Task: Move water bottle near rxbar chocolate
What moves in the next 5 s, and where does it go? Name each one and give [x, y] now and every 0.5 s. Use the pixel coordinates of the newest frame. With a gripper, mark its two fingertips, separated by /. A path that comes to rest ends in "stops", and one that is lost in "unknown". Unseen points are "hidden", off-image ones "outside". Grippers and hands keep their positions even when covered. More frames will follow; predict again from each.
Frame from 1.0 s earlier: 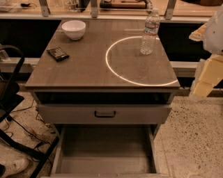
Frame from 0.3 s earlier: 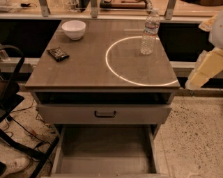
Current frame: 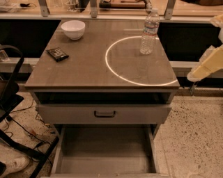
robot gripper with yellow fingers: [192, 79]/[189, 75] [182, 67]/[180, 65] [174, 52]/[171, 50] [170, 48]/[168, 46] [160, 39]/[158, 37] [151, 33]/[154, 31] [148, 31]/[151, 29] [145, 32]/[149, 29] [143, 32]/[146, 29] [138, 31]/[143, 28] [139, 30]/[145, 26]

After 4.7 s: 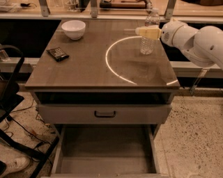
clear plastic water bottle: [150, 32] [150, 32] [151, 32] [149, 30] [145, 21] [130, 24] [111, 35] [91, 47] [72, 51] [64, 48] [60, 47]
robot gripper with yellow fingers: [137, 32]/[142, 28] [141, 29]/[146, 26] [143, 28]/[149, 24] [142, 27]/[148, 23] [137, 19]/[143, 16] [121, 22]/[126, 18] [101, 34]/[106, 29] [81, 45]/[86, 39] [62, 49]/[68, 41] [54, 49]/[59, 39] [50, 48]/[55, 38]

